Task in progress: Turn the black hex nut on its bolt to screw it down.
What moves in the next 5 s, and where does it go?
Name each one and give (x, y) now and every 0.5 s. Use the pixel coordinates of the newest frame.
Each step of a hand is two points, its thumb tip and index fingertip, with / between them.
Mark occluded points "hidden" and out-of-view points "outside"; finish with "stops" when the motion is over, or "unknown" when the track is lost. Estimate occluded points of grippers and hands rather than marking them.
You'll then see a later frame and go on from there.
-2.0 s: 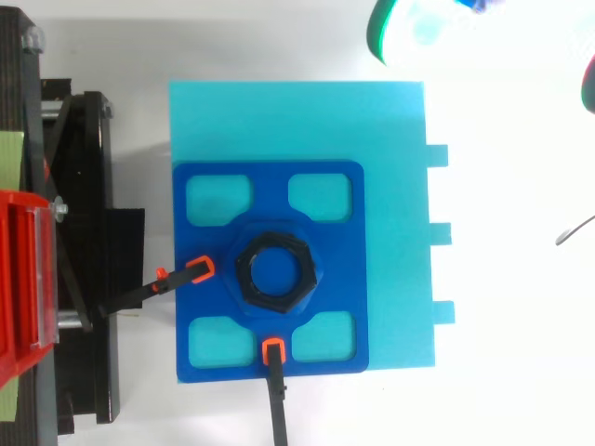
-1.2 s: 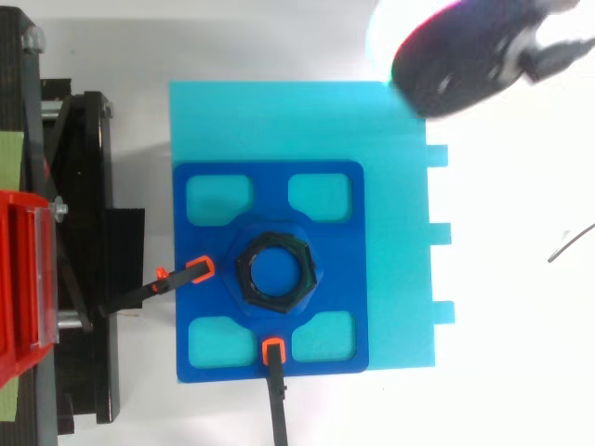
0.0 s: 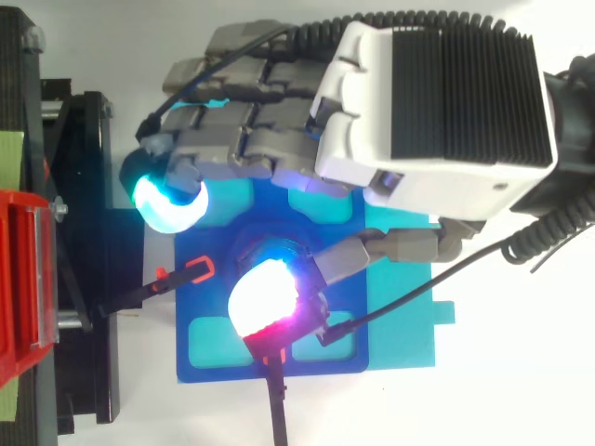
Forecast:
five-fingered robot hand: (244, 325)/(169, 219) (249, 349)/(180, 253) (244, 379)/(188, 288) (231, 420)/(188, 318) (236, 412)/(196, 311) (241, 404)/(204, 304) (247, 393)/(211, 296) (255, 370)/(218, 278) (258, 349)/(218, 259) (252, 358)/(208, 261) (245, 411)/(197, 304)

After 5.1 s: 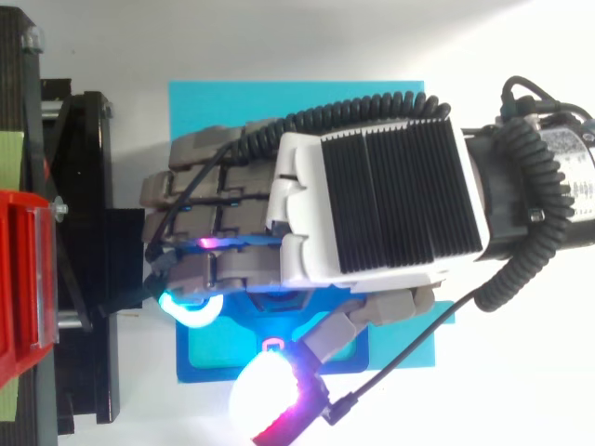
five-fingered robot hand: (244, 424)/(195, 314) (255, 405)/(205, 303) (266, 387)/(214, 292) (272, 354)/(218, 262) (275, 321)/(219, 229) (255, 383)/(199, 276) (251, 433)/(201, 327) (265, 393)/(211, 300) (279, 352)/(221, 272) (298, 297)/(247, 217) (283, 316)/(225, 227)

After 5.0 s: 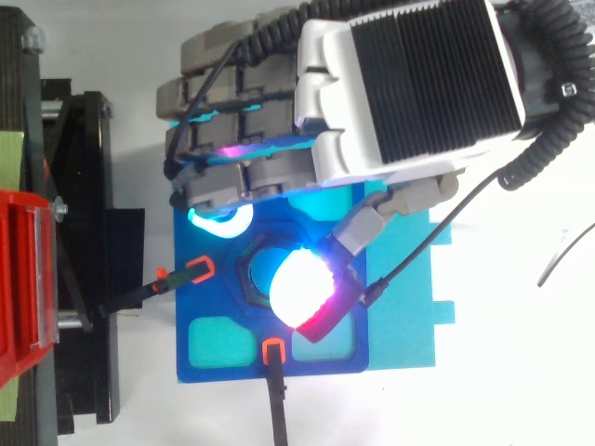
five-fingered robot hand: (283, 316)/(225, 227) (255, 358)/(199, 267) (256, 374)/(208, 285) (257, 390)/(218, 303) (258, 377)/(216, 288) (259, 364)/(215, 273) (260, 350)/(214, 257) (249, 410)/(198, 309) (256, 417)/(207, 325) (263, 395)/(212, 309) (268, 369)/(214, 287)

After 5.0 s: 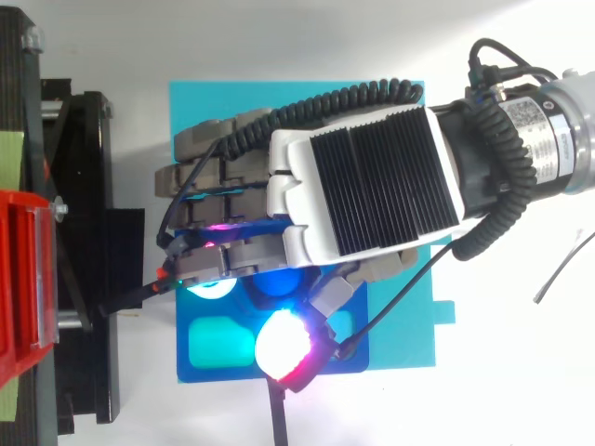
five-fingered robot hand: (268, 369)/(214, 287) (272, 356)/(215, 276) (287, 353)/(213, 267) (294, 352)/(213, 264) (294, 359)/(210, 268) (291, 369)/(202, 277) (292, 362)/(211, 286) (293, 355)/(218, 291) (299, 345)/(219, 281) (303, 337)/(218, 276) (308, 330)/(218, 271)

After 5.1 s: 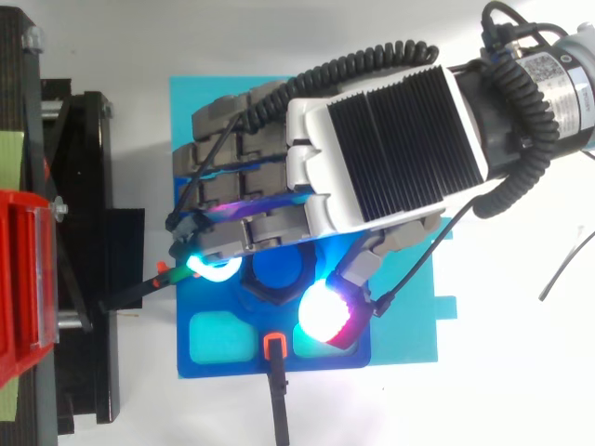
five-fingered robot hand: (309, 329)/(218, 270) (312, 331)/(218, 271) (308, 344)/(211, 283) (305, 347)/(209, 288) (306, 331)/(214, 273) (320, 336)/(221, 270) (343, 348)/(234, 272) (381, 354)/(266, 267) (482, 338)/(379, 238) (499, 334)/(399, 229) (496, 333)/(386, 222)

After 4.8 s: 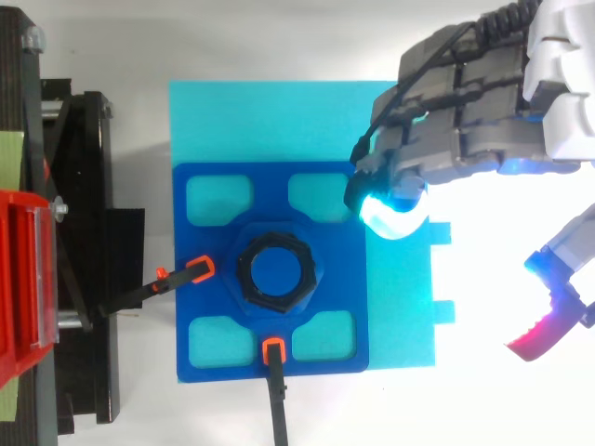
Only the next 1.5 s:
five-fingered robot hand: (496, 333)/(394, 228) (496, 334)/(374, 213) (496, 336)/(367, 219) (496, 338)/(366, 219)

